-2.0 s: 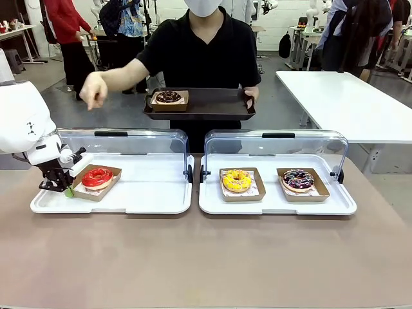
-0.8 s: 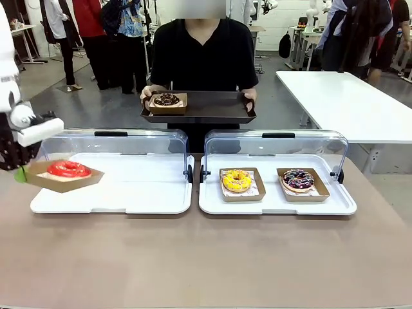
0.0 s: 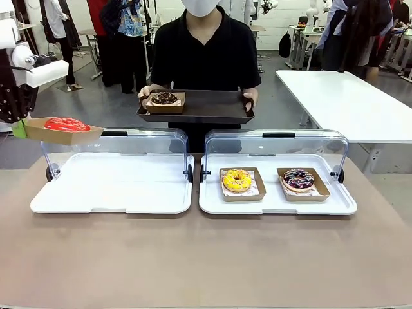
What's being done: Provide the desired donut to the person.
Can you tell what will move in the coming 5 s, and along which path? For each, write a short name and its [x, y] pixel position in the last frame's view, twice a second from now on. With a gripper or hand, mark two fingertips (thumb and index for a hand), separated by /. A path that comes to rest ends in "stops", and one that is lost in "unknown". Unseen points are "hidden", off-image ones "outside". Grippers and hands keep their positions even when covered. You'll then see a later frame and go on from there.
red glazed donut in cardboard box: [63, 131] [65, 129] [88, 111] [111, 93] [160, 82] [188, 84] [195, 94] [200, 103] [200, 109] stops
black serving tray: [196, 107] [189, 109] [188, 114] [188, 118] [185, 118] [182, 117] [181, 117] stops
chocolate donut with golden sprinkles in cardboard box: [165, 102] [156, 104] [154, 108] [151, 112] [149, 112] [147, 111] stops
hand on the left: [147, 92]/[140, 103] [139, 94]/[131, 105] [135, 97]/[127, 108] [131, 99]/[123, 111] [129, 99]/[121, 109] [127, 98]/[119, 108] stops
hand on the right: [244, 94]/[247, 110] [244, 97]/[247, 113] [246, 101]/[249, 118] [248, 105]/[251, 123] [247, 105]/[249, 123] [245, 104]/[247, 122] [244, 103]/[246, 121] [244, 103]/[246, 121] [244, 103]/[246, 121] [243, 101]/[245, 120] [242, 101]/[243, 119]
robot's left gripper: [22, 136]/[23, 136] [24, 136]/[24, 136] [23, 136]/[24, 136] [57, 105]/[58, 105] [138, 90]/[138, 89] [168, 87]/[168, 87] [179, 103]/[179, 102] [185, 111]/[185, 111] [186, 116]/[189, 105] stops

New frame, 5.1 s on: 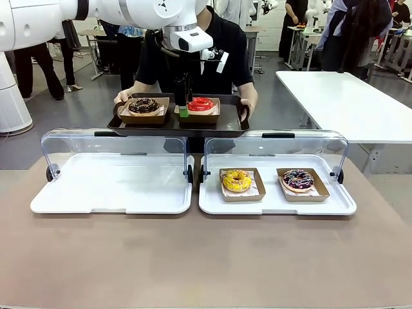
red glazed donut in cardboard box: [198, 109] [195, 108] [194, 106] [203, 102] [219, 97] [253, 90] [280, 85] [300, 83] [318, 83] [332, 89] [339, 95]
black serving tray: [178, 115] [176, 115] [175, 112] [188, 108] [209, 103] [247, 97] [279, 93] [304, 89] [327, 88] [341, 95] [347, 101]
chocolate donut with golden sprinkles in cardboard box: [145, 110] [142, 109] [141, 107] [153, 104] [174, 99] [219, 97] [263, 95] [303, 93] [337, 93] [351, 100] [357, 106]
hand on the left: [126, 98]/[118, 108] [123, 98]/[115, 108] [122, 96]/[113, 106] [133, 95]/[127, 106] [154, 92]/[150, 107] [195, 93]/[198, 103] [242, 94]/[248, 101] [289, 95]/[296, 101] [330, 97]/[337, 102] [345, 104]/[351, 109] [352, 109]/[358, 114]
hand on the right: [241, 101]/[243, 119] [239, 98]/[240, 117] [237, 96]/[238, 114] [242, 93]/[245, 109] [251, 90]/[258, 102] [273, 82]/[282, 91] outside outside outside [314, 80]/[307, 83] [322, 86]/[315, 89]
robot's left gripper: [185, 116]/[189, 102] [140, 102]/[154, 90] [20, 122]/[52, 102] outside/[23, 123] [4, 158]/[29, 138] [5, 158]/[29, 138] [8, 147]/[29, 129] outside/[1, 113] outside stops

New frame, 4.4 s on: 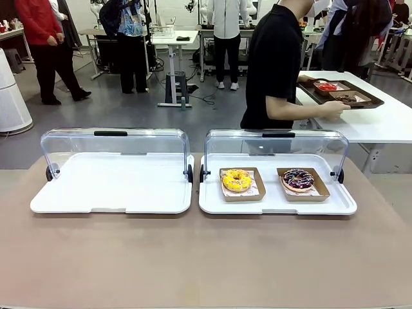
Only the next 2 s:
red glazed donut in cardboard box: [330, 88] [337, 94] [344, 100] stops
black serving tray: [339, 94] [346, 100] [352, 106] stops
chocolate donut with golden sprinkles in cardboard box: [350, 99] [356, 105] [362, 111] stops
hand on the left: [343, 103]/[350, 108] [351, 108]/[357, 113] [358, 114]/[363, 118] stops
hand on the right: [312, 79]/[306, 82] [321, 85]/[313, 88] [329, 91]/[321, 93] stops

